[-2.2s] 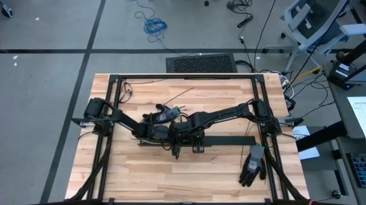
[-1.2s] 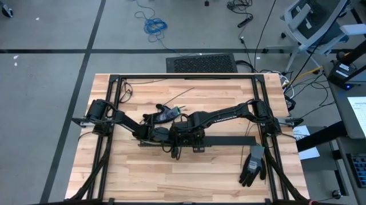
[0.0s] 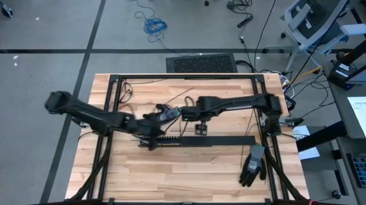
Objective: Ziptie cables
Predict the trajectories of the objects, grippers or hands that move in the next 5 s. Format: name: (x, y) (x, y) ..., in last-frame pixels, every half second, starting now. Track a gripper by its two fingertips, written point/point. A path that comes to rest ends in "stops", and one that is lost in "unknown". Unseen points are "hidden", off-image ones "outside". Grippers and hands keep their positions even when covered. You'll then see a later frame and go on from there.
flat black duct cover: (218, 141) (218, 141) (218, 141) (218, 141) (218, 141) (217, 135) (217, 130) stops
robot's left gripper: (166, 134)/(166, 134) (136, 127)/(136, 127) (126, 145)/(126, 145) (134, 146)/(134, 146) (139, 144)/(139, 144) (140, 144)/(140, 144) (139, 145)/(139, 145) (140, 155)/(140, 155) (152, 134)/(152, 134) (165, 122)/(164, 128) (165, 132)/(165, 137)
robot's right gripper: (200, 124)/(201, 112) (234, 130)/(240, 124) (248, 137)/(249, 137) (256, 136)/(256, 136) (264, 142)/(264, 142) (261, 133)/(261, 133) (241, 126)/(241, 126) (219, 117)/(219, 117) (228, 119)/(229, 117) (230, 130)/(235, 120) (233, 136)/(239, 127)

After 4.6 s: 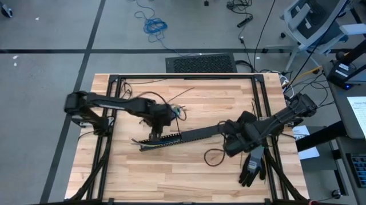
black slotted cable duct: (176, 139) (176, 139) (176, 140) (176, 140) (176, 140) (169, 139) (162, 139) stops
flat black duct cover: (217, 130) (217, 130) (217, 130) (218, 130) (217, 130) (211, 132) (204, 137) stops
bundle of colored wires: (159, 143) (159, 143) (160, 144) (159, 145) (159, 145) (152, 142) (145, 141) stops
black zip tie: (178, 129) (178, 129) (180, 129) (180, 129) (181, 124) (174, 125) (165, 130) (162, 131) (161, 131) (161, 132) (165, 130)
robot's left gripper: (163, 126)/(162, 132) (167, 130)/(167, 135) (168, 135)/(168, 140) (168, 132)/(169, 137) (170, 134)/(170, 139) (163, 134)/(163, 138) (154, 135)/(153, 138) (149, 125)/(149, 128) (121, 139)/(121, 139) (123, 141)/(123, 141) (129, 140)/(129, 140)
robot's right gripper: (230, 132)/(236, 123) (233, 136)/(239, 127) (233, 136)/(239, 127) (231, 134)/(238, 124) (231, 133)/(237, 123) (231, 132)/(237, 123) (230, 132)/(237, 122) (230, 131)/(236, 121) (230, 131)/(237, 122) (230, 132)/(238, 124) (242, 138)/(252, 139)

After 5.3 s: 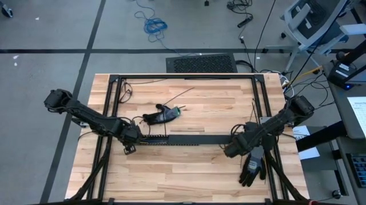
flat black duct cover: (206, 140) (206, 140) (206, 139) (200, 139) (202, 138) (206, 136) (211, 145) (212, 139) stops
black zip tie: (165, 129) (166, 129) (165, 129) (158, 131) (162, 132) (166, 132) (172, 135) (173, 131) (173, 128) stops
robot's left gripper: (130, 141)/(130, 141) (131, 141)/(131, 141) (131, 140)/(131, 140) (134, 140)/(134, 140) (136, 144)/(136, 144) (139, 144)/(139, 150) (143, 137)/(143, 145) (145, 136)/(145, 136) (151, 129)/(151, 129) (151, 126)/(151, 127) (154, 125)/(154, 125)
robot's right gripper: (254, 140)/(254, 140) (247, 137)/(247, 137) (244, 136)/(244, 136) (237, 135)/(237, 135) (246, 138)/(246, 138) (247, 138)/(247, 138) (247, 137)/(247, 137) (247, 138)/(247, 138) (247, 139)/(247, 139) (247, 140)/(253, 138) (209, 130)/(213, 124)

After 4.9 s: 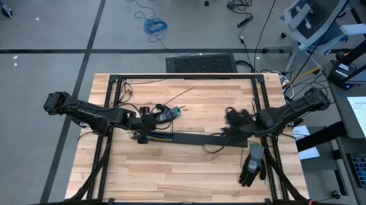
robot's left gripper: (153, 125)/(153, 125) (165, 131)/(164, 135) (166, 131)/(165, 140) (175, 118)/(174, 129) (165, 125)/(160, 136) (169, 127)/(164, 140) (168, 129)/(165, 141) (163, 130)/(160, 143) (163, 130)/(161, 142) (166, 127)/(163, 140) (169, 130)/(166, 142)
robot's right gripper: (222, 128)/(227, 124) (194, 131)/(198, 125) (219, 125)/(222, 118) (215, 127)/(219, 121) (214, 128)/(219, 123) (216, 132)/(221, 127) (221, 138)/(225, 132) stops

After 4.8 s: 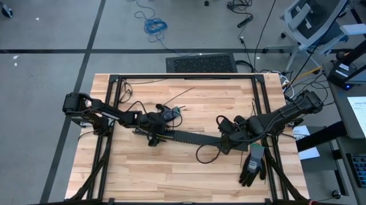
robot's right gripper: (221, 139)/(225, 133) (221, 140)/(225, 134) (223, 139)/(227, 133) (240, 143)/(247, 141) (253, 139)/(260, 140) (255, 141)/(260, 141) (252, 141)/(252, 141) (251, 140)/(251, 140) (246, 138)/(246, 138) (232, 129)/(232, 129) (191, 126)/(191, 126)

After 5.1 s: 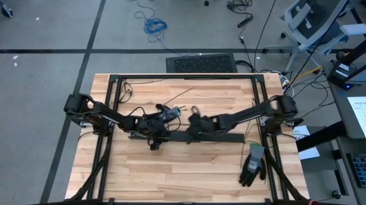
flat black duct cover: (207, 137) (207, 137) (208, 136) (208, 133) (207, 133) (206, 133) (208, 133) (211, 133) stops
black zip tie: (168, 125) (168, 125) (169, 124) (170, 123) (168, 122) (167, 122) (166, 121) (165, 120) (163, 117) (164, 120) (165, 124)
robot's left gripper: (168, 132)/(167, 141) (169, 132)/(168, 141) (169, 130)/(169, 139) (169, 130)/(170, 139) (169, 130)/(170, 139) (169, 130)/(170, 139) (169, 130)/(169, 139) (174, 129)/(174, 138) (173, 127)/(173, 137) (174, 128)/(174, 137) (167, 125)/(167, 135)
robot's right gripper: (187, 130)/(187, 130) (181, 135)/(181, 135) (186, 131)/(186, 131) (182, 126)/(182, 126) (189, 129)/(189, 129) (188, 132)/(188, 132) (180, 135)/(180, 135) (185, 133)/(185, 133) (181, 124)/(181, 124) (189, 129)/(189, 129) (201, 124)/(201, 124)

